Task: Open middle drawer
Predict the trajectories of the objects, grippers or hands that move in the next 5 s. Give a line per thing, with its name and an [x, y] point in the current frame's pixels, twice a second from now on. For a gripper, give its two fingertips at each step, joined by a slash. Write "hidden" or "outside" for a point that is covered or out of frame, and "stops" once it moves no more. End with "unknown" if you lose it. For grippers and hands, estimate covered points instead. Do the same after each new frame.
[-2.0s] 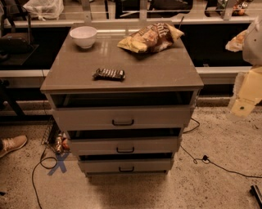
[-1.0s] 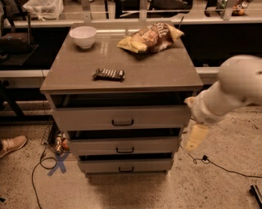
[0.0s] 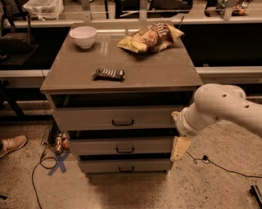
grey drawer with black handle: [124, 135] [124, 135] [124, 135] [124, 135] [124, 135] [124, 135] [124, 136] [124, 137] [124, 138] [124, 140] [124, 141]
robot gripper: [172, 114]/[174, 160] [167, 121]/[170, 165] [161, 128]/[165, 170] [154, 133]/[159, 173] [147, 132]/[151, 170] [144, 131]/[147, 167] [144, 133]/[143, 162] [145, 136]/[142, 156] [145, 138]/[143, 152] [144, 141]/[143, 153] [144, 142]/[143, 159]

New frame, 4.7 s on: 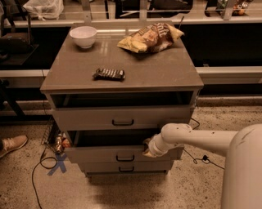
grey drawer with black handle: [124, 140] [124, 141] [124, 142] [124, 142] [124, 142] [124, 145] [124, 150] [124, 154] [124, 155] stops
robot gripper: [144, 142]/[143, 153] [144, 142]/[143, 161] [144, 142]/[144, 169] [142, 143]/[143, 170] [141, 144]/[143, 171] [142, 149]/[142, 167] [142, 158]/[143, 170] [142, 165]/[143, 178] [143, 167]/[143, 180] [143, 168]/[143, 182] [143, 169]/[143, 183]

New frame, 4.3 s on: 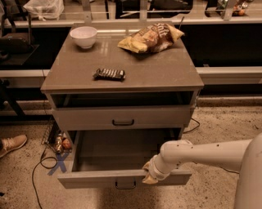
grey drawer with black handle: [124, 156] [124, 157] [124, 157] [124, 158] [124, 158] [124, 158] [124, 160] [124, 162] stops
robot gripper: [143, 168]/[143, 182] [143, 169]/[143, 183] [143, 170]/[143, 183] [144, 170]/[144, 185] [146, 171]/[147, 189] [149, 171]/[150, 192] [150, 173]/[152, 193] [152, 177]/[153, 192] [154, 178]/[155, 192] stops

